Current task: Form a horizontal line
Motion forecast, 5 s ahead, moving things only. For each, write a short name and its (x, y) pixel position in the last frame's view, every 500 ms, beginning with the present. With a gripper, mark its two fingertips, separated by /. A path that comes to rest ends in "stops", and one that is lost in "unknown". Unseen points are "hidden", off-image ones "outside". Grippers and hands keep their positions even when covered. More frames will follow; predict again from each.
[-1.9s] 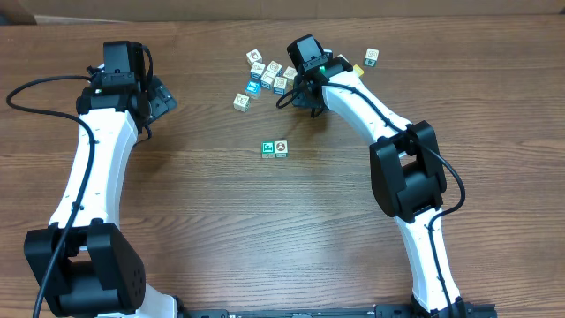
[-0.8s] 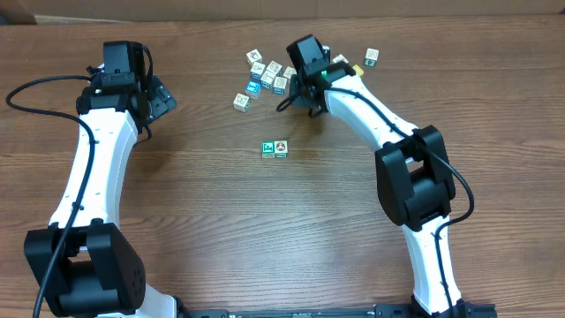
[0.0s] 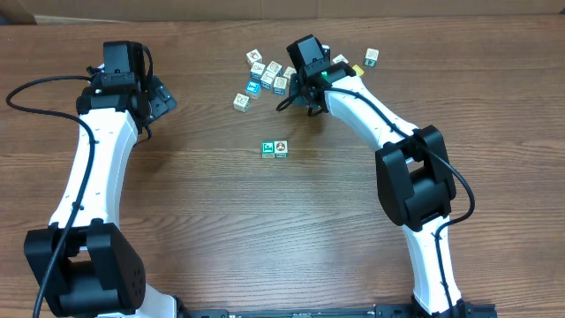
robot's right gripper: (308, 94)/(308, 94) (305, 96)/(305, 96) (292, 108)/(298, 109) (292, 84)/(310, 86) (301, 95)/(324, 99) (300, 93)/(326, 101) (303, 91)/(326, 100) (303, 91)/(326, 100) (307, 94)/(324, 101) (311, 97)/(320, 100) (311, 103)/(320, 106)

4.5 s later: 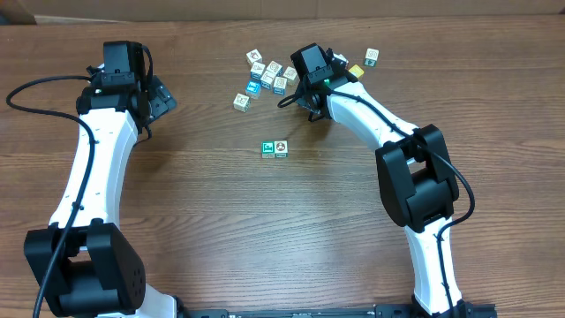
green letter R block: hidden hidden hidden hidden (313, 119) (314, 120) (316, 122) (317, 124) (314, 130) (304, 136) (299, 138)
robot's right gripper: (311, 97)/(320, 100) (311, 103)/(320, 106) (307, 125)/(323, 128) (303, 124)/(322, 127) (297, 111)/(335, 116) (313, 114)/(331, 116) (314, 120)/(327, 122) (316, 127)/(326, 129) (312, 134)/(322, 135) (296, 143)/(307, 143) (294, 140)/(312, 141)

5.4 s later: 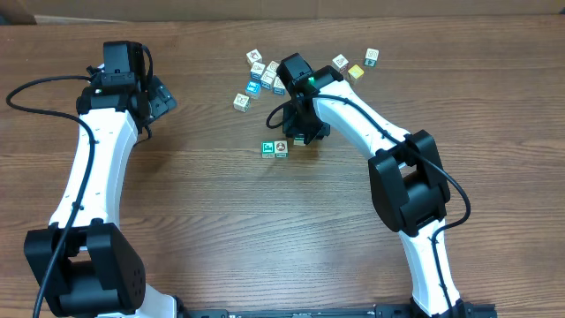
robot's right gripper: (295, 134)/(308, 135) (301, 138)/(311, 139) (301, 139)/(312, 139) (299, 141)/(310, 141) (289, 134)/(310, 136) (323, 123)/(339, 126) (330, 138)/(330, 138) (327, 135)/(327, 135) (320, 134)/(320, 134) (314, 138)/(314, 138) (313, 141)/(313, 141)

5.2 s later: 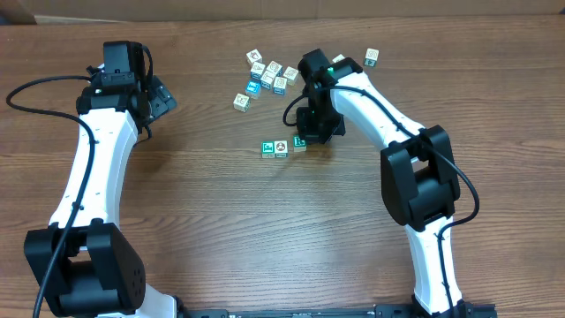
robot's right gripper: (310, 142)/(310, 142) (306, 144)/(306, 144) (308, 133)/(308, 133) (301, 129)/(301, 129) (294, 134)/(295, 134) (295, 135)/(295, 135) (294, 133)/(294, 133) (305, 128)/(306, 128) (313, 140)/(315, 140) (309, 145)/(311, 145) (308, 148)/(310, 148)

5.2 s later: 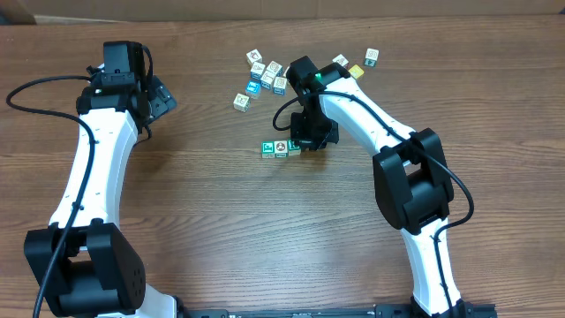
robot's right gripper: (306, 148)/(309, 149) (306, 149)/(310, 149) (307, 143)/(311, 143) (302, 130)/(304, 130) (302, 130)/(302, 130) (298, 133)/(298, 133) (297, 136)/(297, 136) (296, 135)/(296, 135) (297, 138)/(297, 138) (299, 130)/(299, 130) (320, 138)/(320, 138)

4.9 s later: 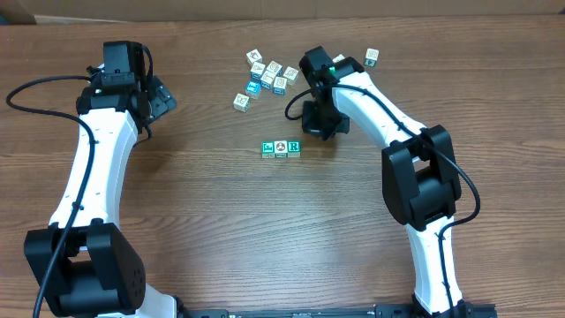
robot's right gripper: (319, 135)/(319, 135) (312, 142)/(312, 142) (308, 142)/(308, 142) (304, 143)/(304, 143) (317, 138)/(318, 138) (333, 128)/(336, 129) (336, 124)/(336, 124) (325, 70)/(353, 77) (318, 59)/(358, 68) (326, 55)/(365, 67) (329, 57)/(365, 74)

